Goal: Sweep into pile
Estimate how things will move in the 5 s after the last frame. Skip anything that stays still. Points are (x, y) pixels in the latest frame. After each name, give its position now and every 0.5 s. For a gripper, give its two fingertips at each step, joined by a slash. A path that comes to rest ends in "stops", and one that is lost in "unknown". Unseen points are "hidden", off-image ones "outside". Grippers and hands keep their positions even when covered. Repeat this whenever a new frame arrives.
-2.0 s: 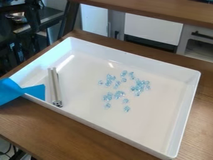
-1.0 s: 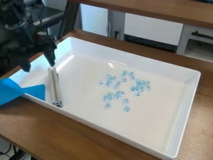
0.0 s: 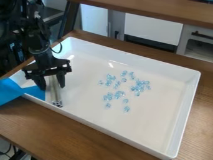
silver aluminium bar: (55, 87) (62, 87) (82, 86) (92, 85) (109, 85) (125, 85) (137, 85) (147, 86) (136, 77) (125, 68) (115, 58)
blue translucent beads: (123, 88) (123, 88) (123, 88) (124, 88) (128, 87) (136, 86) (144, 87) (156, 87) (159, 88) (163, 89) (167, 90)
black robot gripper: (44, 90)/(63, 88) (56, 90)/(69, 88) (76, 89)/(88, 86) (86, 88)/(98, 85) (103, 88)/(115, 85) (118, 88)/(131, 85) (130, 89)/(143, 86) (140, 89)/(153, 86) (130, 81)/(143, 78) (119, 72)/(133, 69) (109, 64)/(123, 60)

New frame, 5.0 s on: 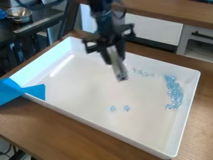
silver aluminium bar: (115, 58) (107, 73) (99, 89) (105, 94) (120, 94) (136, 92) (151, 91) (162, 84) (143, 62) (108, 55) (103, 66)
black robot gripper: (109, 64)/(123, 60) (101, 78)/(114, 75) (92, 93)/(105, 89) (98, 97)/(111, 94) (112, 96)/(125, 92) (128, 95)/(140, 90) (144, 94)/(156, 88) (155, 87)/(167, 81) (137, 67)/(150, 62) (102, 60)/(115, 58) (97, 71)/(110, 70)

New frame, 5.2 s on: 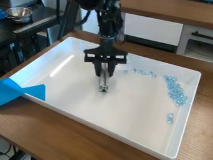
silver aluminium bar: (105, 73) (112, 75) (122, 74) (140, 82) (150, 86) (166, 94) (155, 76) (135, 75) (134, 90) (138, 106) (145, 113)
blue translucent beads: (169, 90) (169, 90) (170, 90) (172, 90) (174, 92) (179, 95) (181, 97) stops
black robot gripper: (99, 76)/(111, 76) (106, 78)/(118, 78) (116, 77)/(128, 77) (133, 84)/(146, 84) (143, 87)/(157, 89) (159, 95)/(173, 97) (148, 79)/(162, 80) (127, 78)/(142, 77) (127, 93)/(141, 90) (132, 109)/(145, 103) (139, 116)/(151, 109)

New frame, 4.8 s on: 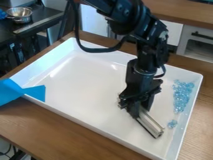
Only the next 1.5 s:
silver aluminium bar: (141, 115) (150, 109) (157, 102) (157, 90)
black robot gripper: (135, 118)/(147, 111) (144, 114)/(156, 106) (152, 107)/(162, 99) (152, 93)/(162, 86)

